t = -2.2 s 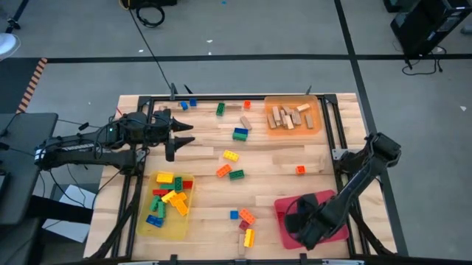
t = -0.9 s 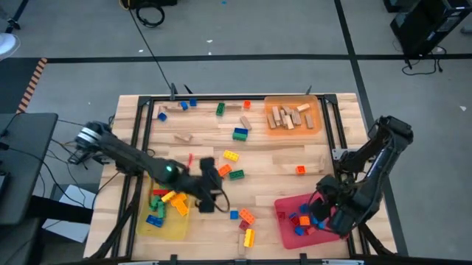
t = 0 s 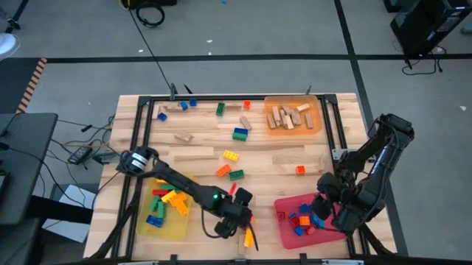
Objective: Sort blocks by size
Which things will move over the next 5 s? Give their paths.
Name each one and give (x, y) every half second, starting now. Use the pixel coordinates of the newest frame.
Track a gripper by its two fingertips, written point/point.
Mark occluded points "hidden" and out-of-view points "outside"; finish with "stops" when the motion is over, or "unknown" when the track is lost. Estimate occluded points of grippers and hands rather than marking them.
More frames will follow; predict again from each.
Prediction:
orange long brick: (247, 216) (247, 216) (249, 218) (235, 207) (222, 197) (207, 189) (188, 193) (181, 194) stops
robot's left gripper: (246, 211)/(240, 221) (248, 207)/(241, 217) (249, 209)/(243, 219) (247, 210)/(244, 216) (242, 198)/(239, 205) (200, 185)/(200, 192) (173, 188)/(173, 196) (174, 186)/(176, 198) (176, 165)/(185, 172) (164, 143)/(175, 148) (161, 117)/(171, 118)
robot's right gripper: (315, 196)/(325, 185) (315, 196)/(324, 185) (314, 196)/(324, 185) (314, 196)/(323, 185) (313, 197)/(322, 186) (309, 198)/(318, 187) (306, 195)/(315, 186) (304, 193)/(314, 184) (303, 195)/(312, 185) (299, 193)/(308, 183) (292, 180)/(303, 172)

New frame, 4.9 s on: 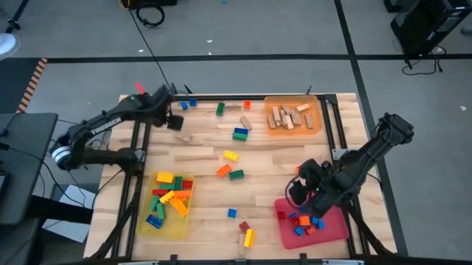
small blue block: (184, 105) (184, 105) (184, 105) (184, 105) (184, 105) (184, 105) (184, 105) (186, 108) (199, 115) hidden (259, 169)
robot's left gripper: (164, 122)/(174, 125) (164, 110)/(174, 110) (176, 104)/(185, 104) (182, 100)/(191, 101) (178, 102)/(188, 103) (180, 105)/(190, 106) (181, 105)/(188, 106) (180, 110)/(187, 111) (200, 117)/(206, 120) (229, 148)/(235, 151) (256, 166)/(261, 168)
robot's right gripper: (293, 183)/(304, 174) (287, 169)/(299, 163) (283, 163)/(294, 157) (280, 163)/(291, 157) (279, 164)/(290, 158) (279, 164)/(290, 158) (279, 164)/(290, 158) (279, 164)/(290, 158) (290, 169)/(300, 163) (295, 184)/(304, 176) (291, 190)/(297, 179)

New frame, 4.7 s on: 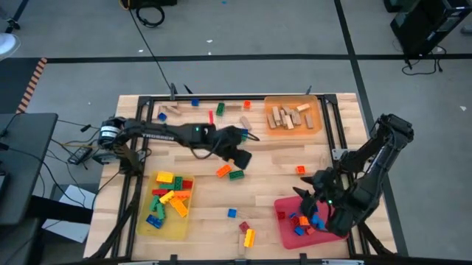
small blue block: hidden (259, 169) (261, 167) (263, 164) (265, 162) (266, 163) hidden hidden hidden hidden hidden
robot's left gripper: (241, 156)/(247, 159) (256, 167)/(261, 169) (260, 166)/(264, 167) (262, 165)/(266, 166) (260, 159)/(266, 161) (260, 151)/(266, 158) (260, 154)/(265, 162) (260, 158)/(265, 165) (253, 160)/(259, 168) (253, 175)/(254, 185) (240, 170)/(241, 183)
robot's right gripper: (294, 188)/(301, 178) (286, 188)/(292, 176) (265, 178)/(270, 162) (259, 170)/(263, 156) (259, 166)/(261, 158) (270, 169)/(273, 161) (306, 199)/(310, 192) (320, 215)/(324, 209) (319, 216)/(324, 208) (315, 213)/(320, 205) (290, 214)/(293, 204)

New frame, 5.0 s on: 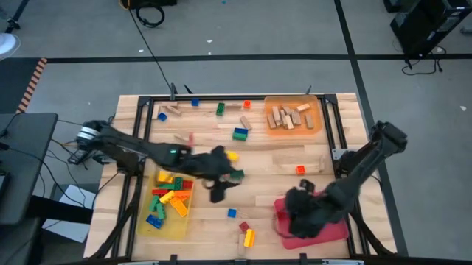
robot's left gripper: (238, 170)/(238, 183) (200, 179)/(197, 191) (193, 185)/(188, 197) (193, 185)/(188, 198) (193, 185)/(189, 197) (193, 185)/(189, 197) (193, 185)/(189, 197) (194, 184)/(189, 196) (195, 184)/(191, 196) stops
robot's right gripper: (287, 215)/(290, 205) (243, 218)/(248, 211) (237, 223)/(244, 220) (254, 232)/(260, 232) (250, 231)/(257, 230) (243, 236)/(252, 233) (243, 236)/(252, 234) (239, 239)/(249, 237) (244, 242)/(254, 240) (245, 238)/(254, 236) (247, 241)/(252, 240)

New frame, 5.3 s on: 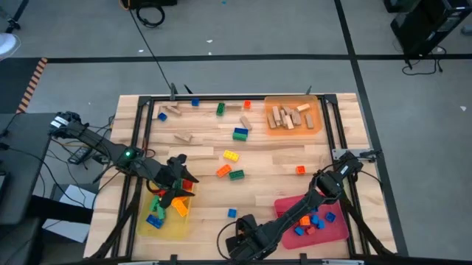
yellow long brick: hidden hidden hidden hidden hidden (225, 152) (225, 152) (225, 152) (216, 148) (192, 172) (174, 201)
robot's left gripper: (199, 183)/(195, 196) (206, 175)/(204, 188) (217, 163)/(218, 175) (218, 151)/(220, 162) (225, 152)/(227, 162) (226, 154)/(227, 165) (235, 152)/(235, 164) (235, 157)/(235, 161) (226, 151)/(227, 155) (191, 169)/(193, 172) (168, 207)/(169, 211)
robot's right gripper: (245, 241)/(249, 239) (247, 189)/(251, 186) (241, 149)/(244, 145) (225, 153)/(226, 149) (222, 157)/(222, 152) (221, 159)/(221, 154) (222, 160)/(222, 155) (223, 161)/(223, 156) (227, 156)/(228, 147) (235, 159)/(237, 150) (234, 156)/(237, 147)

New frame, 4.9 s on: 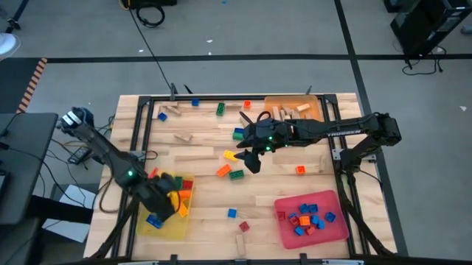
orange long brick: (182, 194) (182, 194) (182, 194) (182, 194) (183, 189) (184, 184) stops
yellow long brick: (173, 199) (175, 209) (176, 214) (173, 216) (173, 214) (174, 211) stops
yellow tray: (166, 206) (166, 206) (166, 206) (166, 206) (167, 200) (168, 195) stops
robot's left gripper: (172, 203)/(174, 206) (167, 218)/(169, 222) (166, 216)/(170, 225) (172, 212)/(177, 220) (180, 185)/(186, 190) (179, 170)/(186, 175) (185, 132)/(192, 133) (189, 100)/(194, 100) (170, 92)/(179, 95) (164, 105)/(171, 111) (161, 111)/(168, 116)
robot's right gripper: (234, 157)/(237, 148) (234, 153)/(237, 143) (234, 152)/(237, 143) (234, 153)/(237, 143) (234, 153)/(237, 143) (233, 150)/(236, 141) (231, 136)/(235, 128) stops

